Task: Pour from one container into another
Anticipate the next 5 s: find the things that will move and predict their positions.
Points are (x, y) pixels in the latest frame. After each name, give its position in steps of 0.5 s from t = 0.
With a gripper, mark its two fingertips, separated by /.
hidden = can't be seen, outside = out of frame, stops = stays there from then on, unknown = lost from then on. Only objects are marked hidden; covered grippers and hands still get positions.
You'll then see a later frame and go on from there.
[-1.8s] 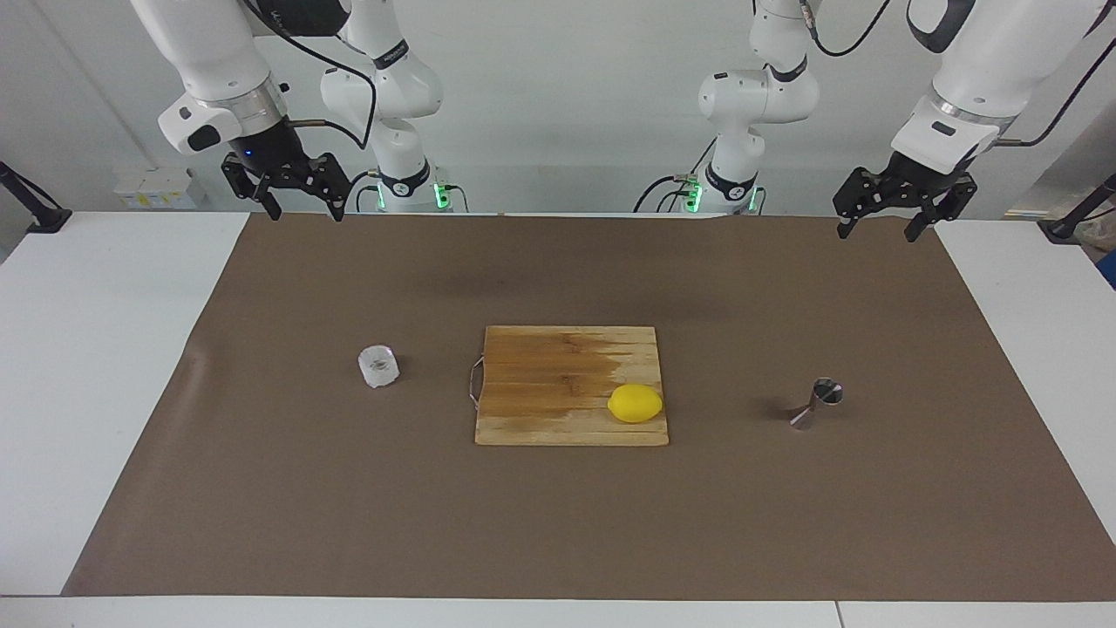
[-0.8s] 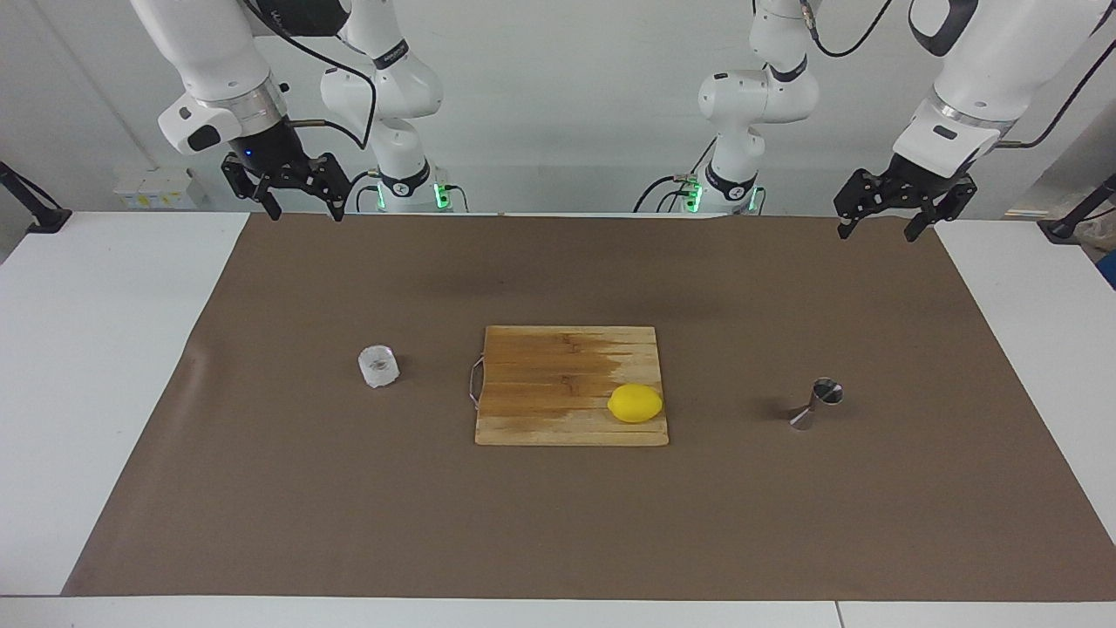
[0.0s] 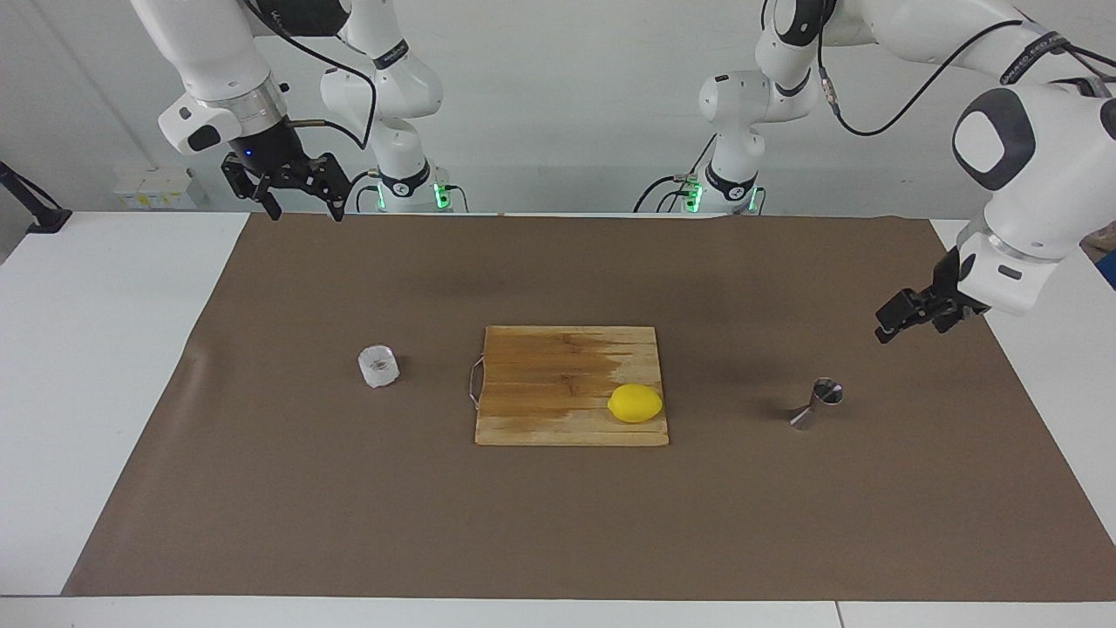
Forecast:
metal jigger: (816, 403) (816, 403) (816, 403) (816, 403) (816, 403) (816, 403) (816, 403) (815, 403) (811, 396) (751, 370) (667, 344)
robot's left gripper: (885, 335)/(939, 326) (892, 399)/(918, 368) (909, 425)/(899, 378) (885, 436)/(861, 387) (856, 423)/(830, 378) (824, 422)/(796, 379) (827, 425)/(794, 385) (820, 424)/(798, 399) (813, 415)/(805, 405) (763, 389)/(755, 378) (663, 362)/(656, 351)

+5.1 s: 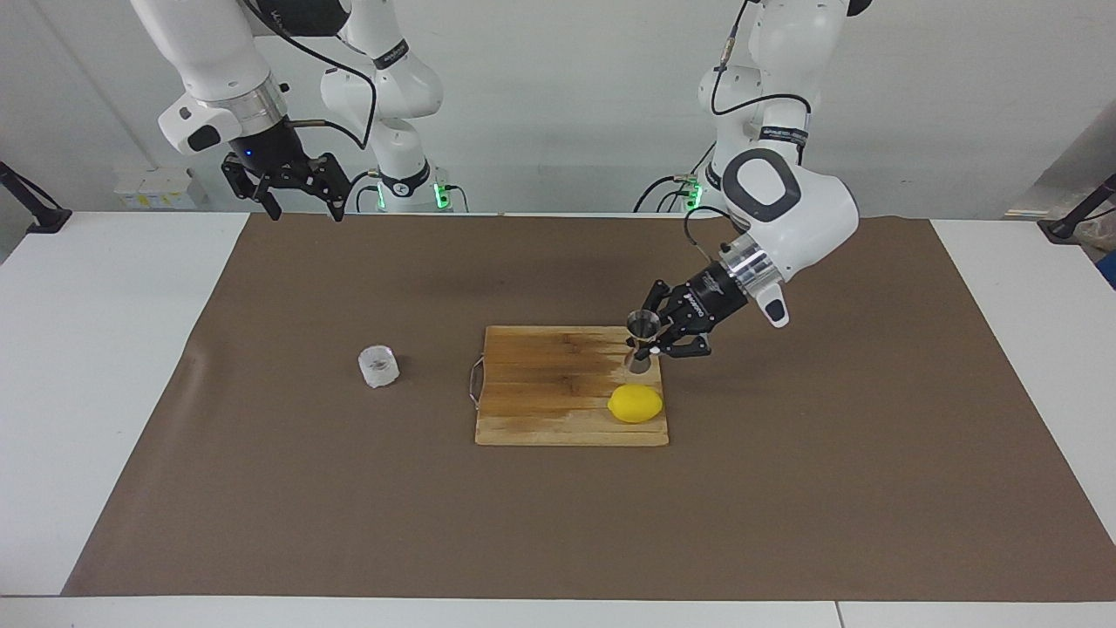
metal jigger: (642, 340) (595, 333) (575, 338) (571, 350) (573, 359) stops
robot's left gripper: (638, 358)/(631, 347) (577, 343)/(570, 333) (568, 351)/(562, 342) (568, 367)/(563, 358) (570, 376)/(564, 367) (571, 379)/(565, 370) (586, 389)/(562, 354) (589, 387)/(574, 353) (619, 382)/(620, 357) (671, 372)/(698, 356) (742, 347)/(795, 345)
robot's right gripper: (280, 216)/(338, 217) (280, 216)/(338, 217) (280, 216)/(338, 217) (280, 216)/(338, 217) (280, 216)/(338, 217) (280, 216)/(338, 217) (280, 216)/(338, 217) (268, 196)/(324, 198) (255, 226)/(313, 202) (252, 271)/(290, 232) (279, 329)/(299, 284)

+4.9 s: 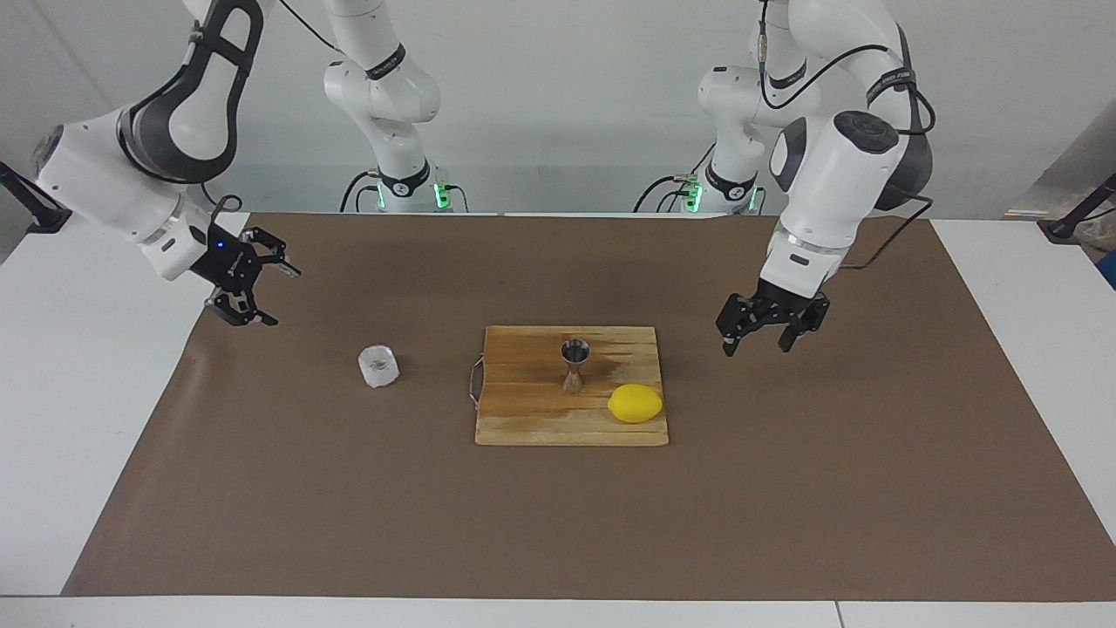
small white cup: (378, 365) (378, 365) (378, 365) (380, 362) (392, 360) (438, 345) (459, 338) (492, 328) (514, 323) (527, 319) (534, 325)
robot's left gripper: (730, 352)/(781, 348) (811, 292)/(872, 296) (853, 241)/(919, 243) (842, 238)/(906, 242) stops
robot's right gripper: (276, 321)/(297, 276) (324, 367)/(337, 324) (358, 388)/(368, 345) (384, 383)/(390, 344) (393, 379)/(397, 356) (442, 367)/(450, 341) (459, 357)/(474, 333) (480, 347)/(500, 326) (500, 341)/(519, 322) (520, 334)/(534, 316) (519, 345)/(529, 329)

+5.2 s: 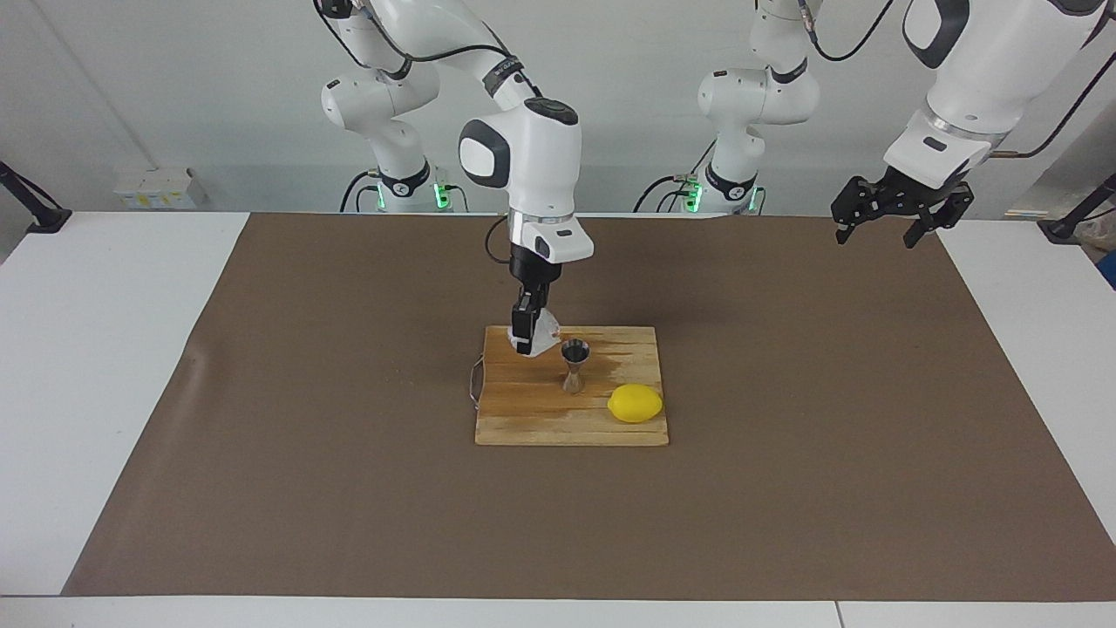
small white cup: (534, 333) (542, 337) (548, 337) (552, 337) (553, 337) (553, 337) (550, 337) (541, 338) (491, 343) (409, 356) (370, 359)
robot's right gripper: (525, 352)/(532, 336) (537, 356)/(540, 342) (543, 354)/(543, 340) (549, 352)/(546, 340) (549, 352)/(545, 340) (549, 352)/(546, 340) (545, 353)/(544, 341) (538, 359)/(545, 343) (479, 367)/(493, 345) (400, 382)/(415, 359) (370, 380)/(383, 358)

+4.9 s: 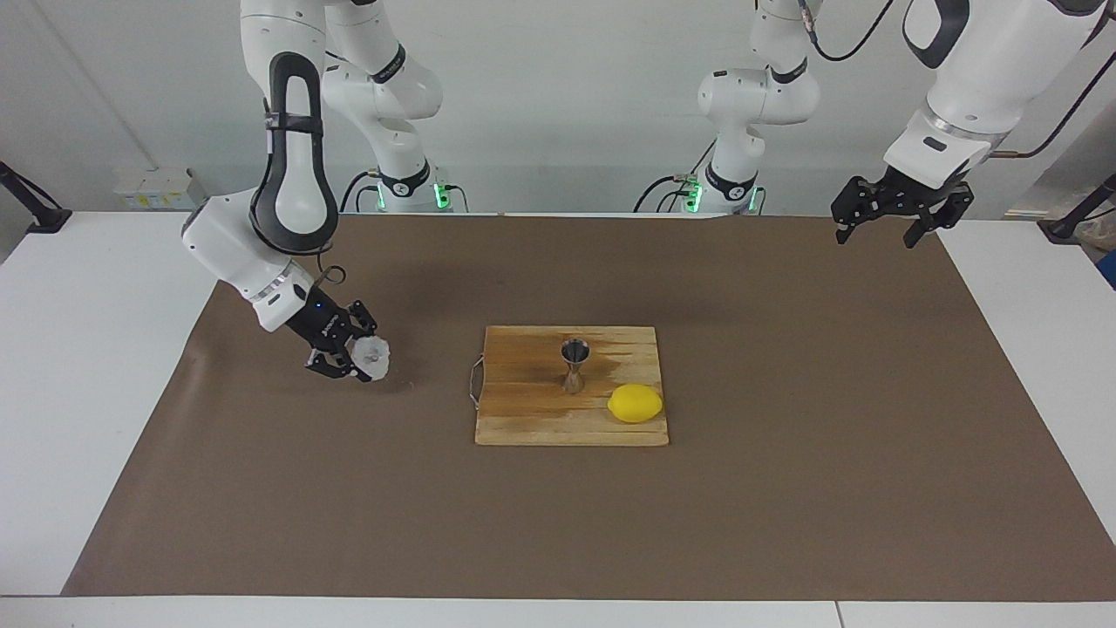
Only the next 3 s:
robot's right gripper: (371, 380)/(384, 358) (378, 390)/(389, 369) (353, 397)/(378, 359) (340, 357)/(373, 317) (347, 341)/(393, 311) (341, 308)/(392, 301) (301, 234)/(361, 232)

